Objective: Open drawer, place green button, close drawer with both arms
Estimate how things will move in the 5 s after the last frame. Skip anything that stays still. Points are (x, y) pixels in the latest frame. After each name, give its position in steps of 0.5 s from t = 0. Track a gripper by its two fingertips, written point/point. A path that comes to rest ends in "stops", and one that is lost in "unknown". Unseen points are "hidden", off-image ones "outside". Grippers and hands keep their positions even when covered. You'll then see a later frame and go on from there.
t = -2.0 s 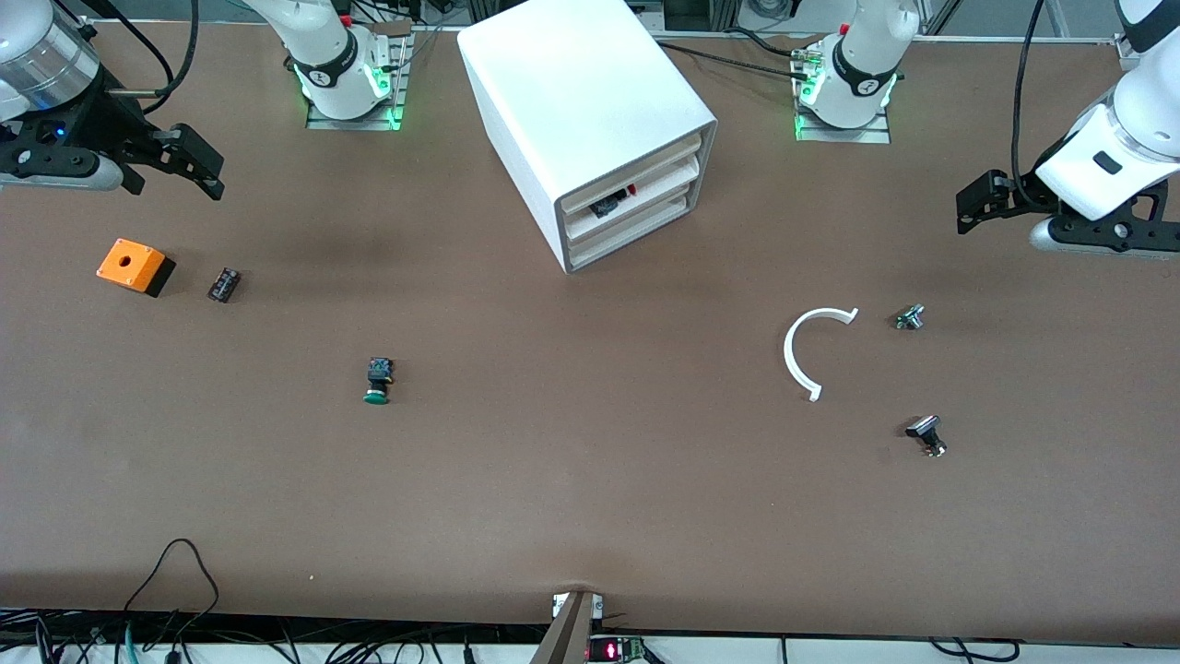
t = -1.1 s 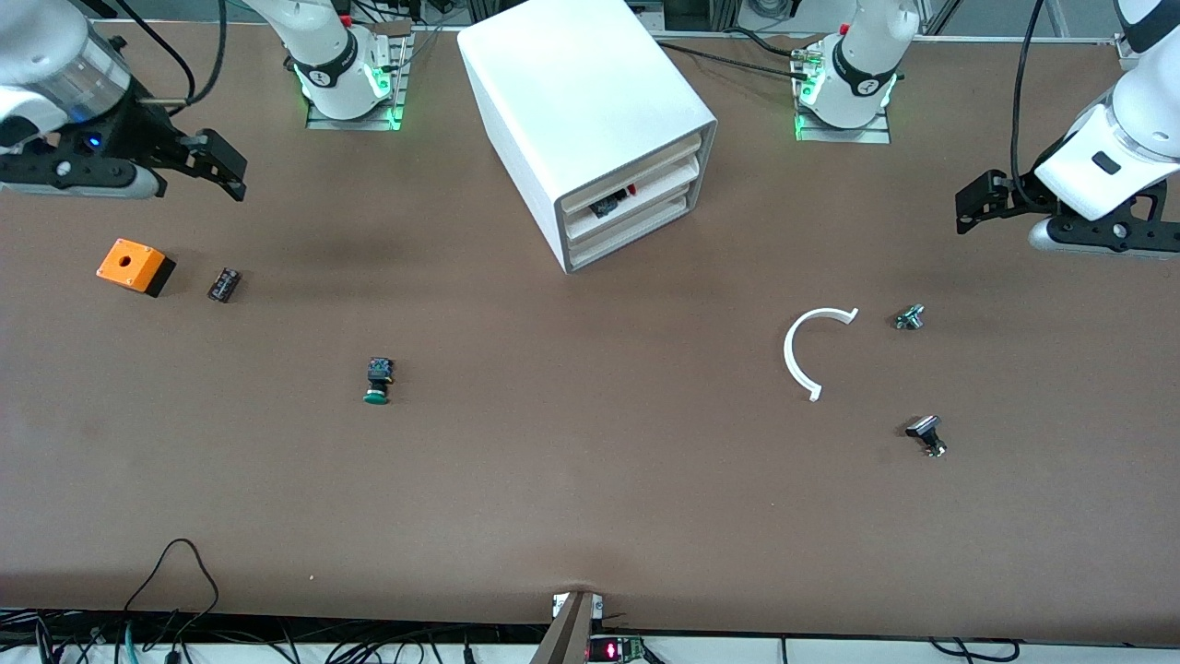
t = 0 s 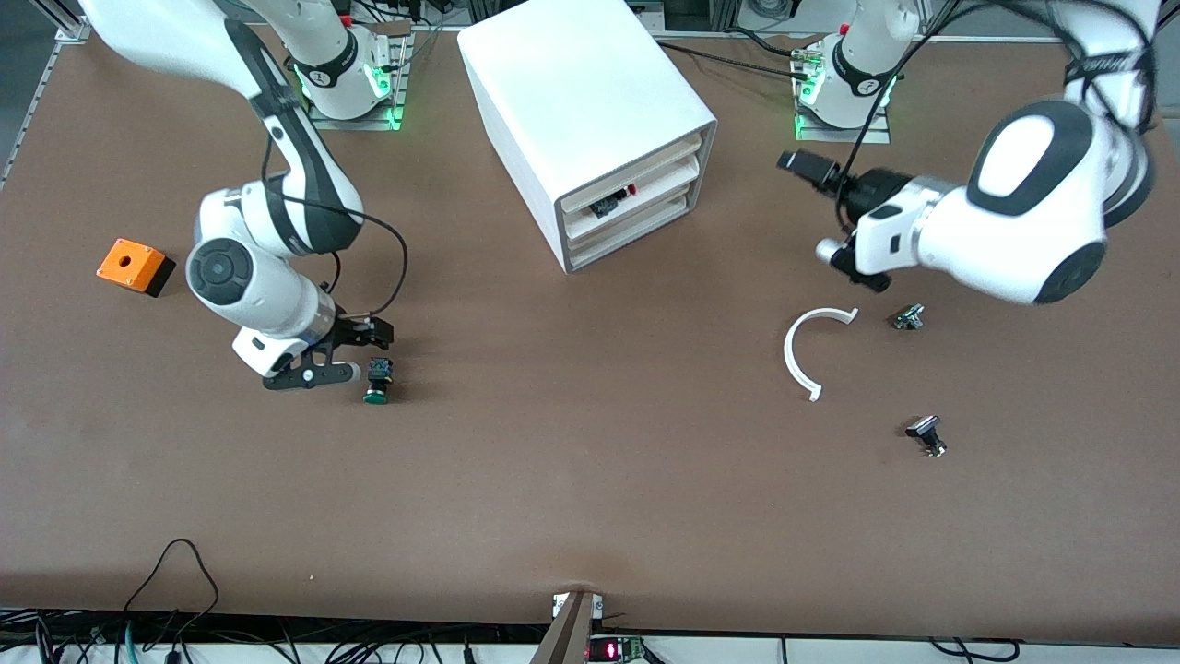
green push button: (378, 380) (378, 380) (378, 380) (377, 383) (382, 395) (424, 394) (517, 390) (596, 375) hidden hidden hidden
white drawer: (608, 194) (608, 194) (608, 194) (608, 194) (608, 194) (609, 194) (615, 202) (641, 236) (653, 251) stops
robot's left gripper: (782, 158)/(819, 183) (722, 225)/(737, 256) (691, 225)/(696, 252) (659, 208)/(663, 231) (649, 208)/(650, 216) (644, 199)/(644, 206) (650, 214)/(650, 218) (687, 269)/(688, 273) (697, 277)/(703, 290) (739, 280)/(767, 292) (784, 292)/(833, 289)
robot's right gripper: (329, 349)/(381, 344) (354, 371)/(401, 366) (363, 371)/(401, 367) (372, 372)/(392, 369) (366, 389)/(388, 385) (404, 385)/(428, 377) (489, 388)/(514, 380) (594, 364)/(620, 361) (650, 327)/(674, 324) (654, 287)/(676, 289) (664, 250)/(684, 255)

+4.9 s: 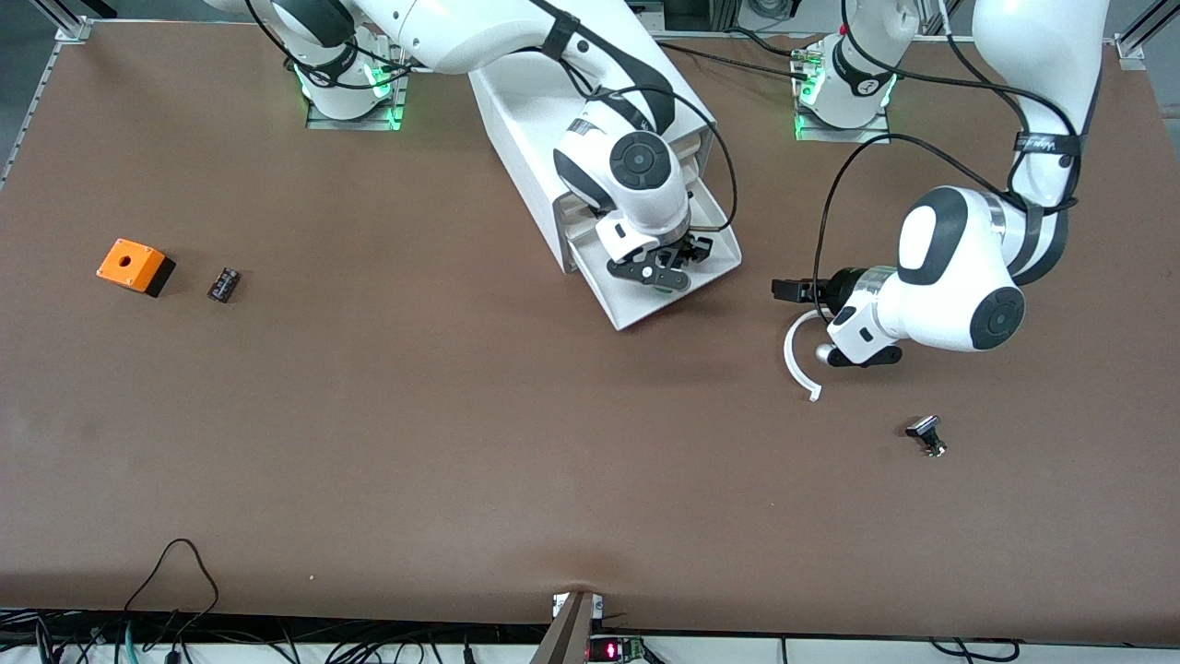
white drawer: (653, 251) (653, 251) (653, 251) (653, 251) (653, 251) (640, 234) (623, 212) (610, 195) stops
robot's left gripper: (776, 287)/(822, 286) (816, 321)/(874, 316) (803, 344)/(856, 329) (717, 344)/(762, 322) (687, 326)/(729, 306) (650, 293)/(691, 274) (627, 262)/(669, 244) (623, 247)/(666, 230) (620, 242)/(662, 225) (617, 236)/(660, 220) (662, 289)/(708, 273)
robot's right gripper: (663, 255)/(684, 260) (653, 248)/(692, 259) (585, 324)/(643, 322) (438, 363)/(503, 363) (341, 338)/(407, 344) (207, 321)/(274, 327) (119, 271)/(191, 276) (154, 216)/(224, 225) (142, 219)/(214, 225) (145, 219)/(217, 225) (151, 233)/(222, 239)

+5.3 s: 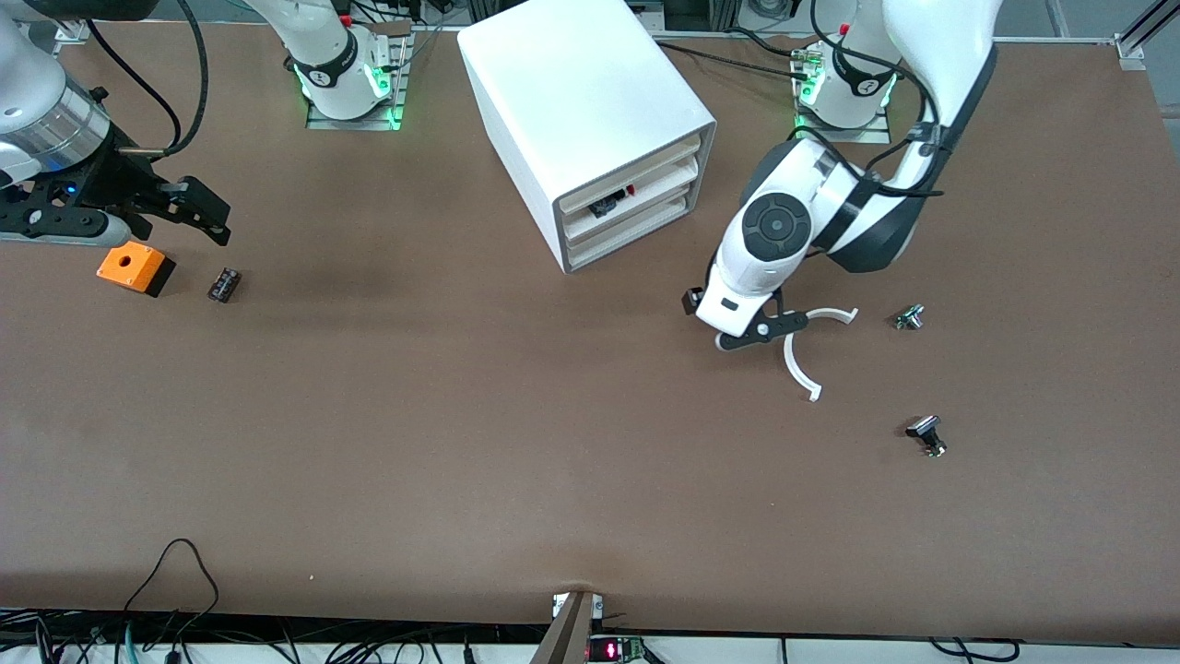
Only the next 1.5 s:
robot's left gripper: (700, 307)/(750, 292) (813, 308)/(876, 305) (934, 264)/(1006, 277) (999, 246)/(1075, 255)

